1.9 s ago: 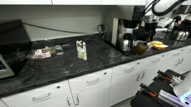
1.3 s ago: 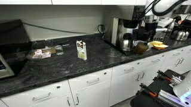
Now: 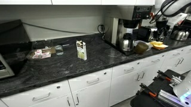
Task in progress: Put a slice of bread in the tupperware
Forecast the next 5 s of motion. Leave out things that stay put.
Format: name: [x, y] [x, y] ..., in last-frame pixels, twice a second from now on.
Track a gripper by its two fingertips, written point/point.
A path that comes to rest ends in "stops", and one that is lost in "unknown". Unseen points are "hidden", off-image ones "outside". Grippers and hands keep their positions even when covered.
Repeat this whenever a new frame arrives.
gripper: [164, 36]/[158, 41] [178, 32]/[169, 38] [182, 34]/[171, 40] [182, 34]/[171, 40] [179, 34]/[170, 41] [170, 38]/[163, 44] [170, 38]/[163, 44] [172, 39]/[165, 46] [174, 43]/[167, 49] [172, 43]/[165, 49] [172, 43]/[165, 49]

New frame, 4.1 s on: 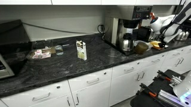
gripper: [173, 42]/[166, 48] [172, 43]/[165, 49] [172, 43]/[165, 49] [172, 43]/[165, 49] [172, 43]/[165, 49] [175, 42]/[168, 49] [179, 41]/[172, 48] [178, 41]/[172, 48] [178, 41]/[171, 48] [177, 41]/[171, 48] [171, 41]/[169, 48]

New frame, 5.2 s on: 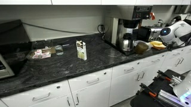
bread slice with brown crust: [159, 47] [159, 47] [159, 47] [159, 47] [159, 47] [159, 47] [158, 47] [158, 47] [158, 46] [156, 44] [153, 42]
gripper: [172, 42]/[171, 50] [173, 42]/[172, 50] [172, 42]/[172, 50] [169, 42]/[168, 50] [168, 42]/[167, 50] [167, 43]/[165, 51] [165, 43]/[163, 50] [163, 45]/[161, 50] [162, 46]/[161, 48] [162, 46]/[161, 48] [160, 45]/[160, 46]

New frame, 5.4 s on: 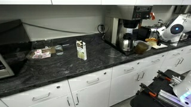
bread slice with brown crust: [152, 40] [156, 38] [160, 35] [162, 34] [164, 31] [165, 29] [163, 28] [157, 30] [154, 30] [150, 36] [146, 37]
pale bread slice: [153, 43] [155, 41] [157, 40] [158, 41] [159, 43] [161, 45] [162, 46] stops
gripper: [158, 42]/[157, 43] [162, 39]/[162, 41] [166, 37]/[166, 38] [167, 36]/[166, 37] [169, 34]/[168, 36] [174, 30]/[173, 31] [168, 29]/[167, 30] [163, 31]/[162, 32] [160, 30]/[160, 32] [155, 36]/[156, 37] [151, 36]/[151, 37]

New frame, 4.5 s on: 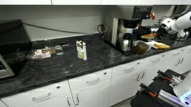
bread slice with brown crust: [149, 36] [146, 37] [143, 38] [142, 39] [142, 41] [144, 42] [144, 44] [144, 45] [143, 45] [143, 45] [143, 46]
gripper: [155, 36]/[155, 37] [151, 36]/[151, 37] [149, 38]/[149, 39] [148, 39]/[148, 40] [148, 41]/[148, 42] [148, 41]/[149, 43] [148, 39]/[150, 45] [149, 38]/[150, 45] [149, 35]/[150, 42] [149, 34]/[150, 41] [152, 31]/[154, 39]

